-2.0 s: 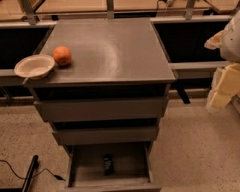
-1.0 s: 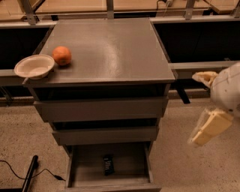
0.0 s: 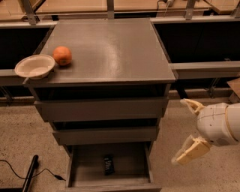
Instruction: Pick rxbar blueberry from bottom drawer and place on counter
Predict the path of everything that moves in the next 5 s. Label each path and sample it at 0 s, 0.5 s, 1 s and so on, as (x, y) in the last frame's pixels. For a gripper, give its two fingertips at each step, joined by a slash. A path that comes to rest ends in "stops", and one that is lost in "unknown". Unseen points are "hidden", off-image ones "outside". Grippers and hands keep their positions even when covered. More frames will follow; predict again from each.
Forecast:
robot gripper: (181, 101)/(173, 162) (163, 113)/(154, 166) (153, 119)/(144, 168) (147, 122)/(140, 169) (140, 125)/(135, 169) (134, 131)/(130, 172) (130, 136)/(126, 175) (127, 140)/(122, 177) (125, 143)/(120, 179) (123, 146)/(117, 180) (123, 148)/(117, 179)

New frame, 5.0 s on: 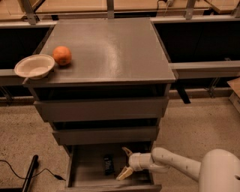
robot gripper: (123, 148)/(117, 179) (122, 146)/(116, 177) (121, 146)/(116, 176) (118, 146)/(113, 176) (114, 146)/(111, 175) (113, 148)/(109, 176) (111, 149)/(108, 177) (107, 155)/(106, 173) (104, 161)/(104, 172) (104, 161)/(104, 171) (105, 160)/(105, 167)

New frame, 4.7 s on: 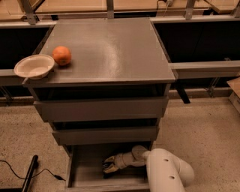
dark blue RXBAR snack bar: (107, 167) (108, 166) (109, 164) (110, 162) (110, 160) (110, 160) (111, 150) (112, 137) (113, 125) (114, 114) (115, 102)
robot gripper: (104, 161)/(104, 171) (106, 160)/(106, 165) (107, 158)/(107, 161) (108, 157)/(108, 159) (109, 156)/(109, 157) (108, 155)/(108, 157) (108, 147)/(108, 148) (109, 134)/(109, 136) (110, 122)/(110, 124) (111, 111)/(111, 113) (111, 99)/(111, 101)

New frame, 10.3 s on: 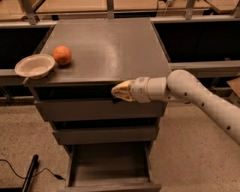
dark blue RXBAR snack bar: (117, 95) (117, 95) (117, 95) (117, 95) (117, 95) (117, 95) (117, 95) (117, 95) (117, 95) (123, 98) (127, 94)
robot gripper: (112, 91)/(112, 93) (112, 91)/(112, 93) (112, 91)/(112, 93) (112, 91)/(112, 93) (112, 91)/(112, 93) (112, 91)/(112, 93) (112, 91)/(112, 93) (112, 92)/(112, 94) (113, 94)/(113, 96) (118, 93)/(119, 96) (123, 87)/(124, 91)

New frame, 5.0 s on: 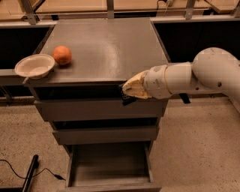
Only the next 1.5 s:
dark blue RXBAR snack bar: (127, 94) (128, 77) (127, 65) (125, 57)
robot gripper: (123, 87)/(124, 91) (123, 69)/(124, 73) (121, 56)/(123, 60) (120, 49)/(121, 52)

